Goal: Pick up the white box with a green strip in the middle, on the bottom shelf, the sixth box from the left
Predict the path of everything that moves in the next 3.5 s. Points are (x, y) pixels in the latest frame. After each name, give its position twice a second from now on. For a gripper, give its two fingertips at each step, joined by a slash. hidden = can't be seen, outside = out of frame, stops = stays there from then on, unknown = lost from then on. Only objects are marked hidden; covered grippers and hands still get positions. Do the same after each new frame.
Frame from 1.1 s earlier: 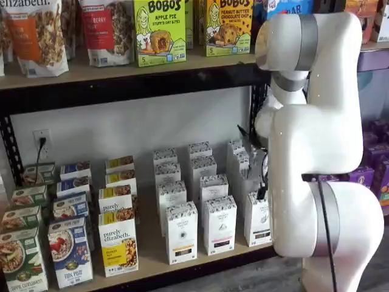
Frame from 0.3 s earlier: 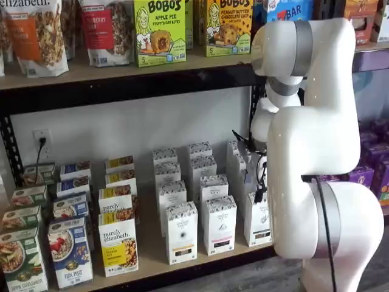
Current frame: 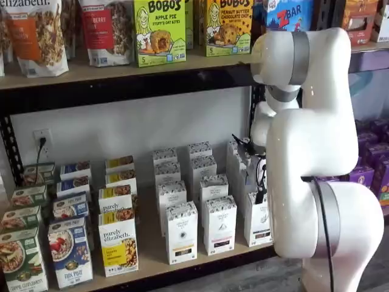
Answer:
white box with green strip: (260, 218) (260, 218) (260, 218) (260, 218) (260, 219) (260, 220) (261, 222) (268, 224)
robot gripper: (247, 197)/(277, 193) (248, 203)/(278, 200) (249, 206)/(277, 202) (250, 207)/(276, 203) (250, 207)/(275, 204) (251, 208)/(276, 204) (251, 209)/(276, 206) (258, 210)/(283, 207)

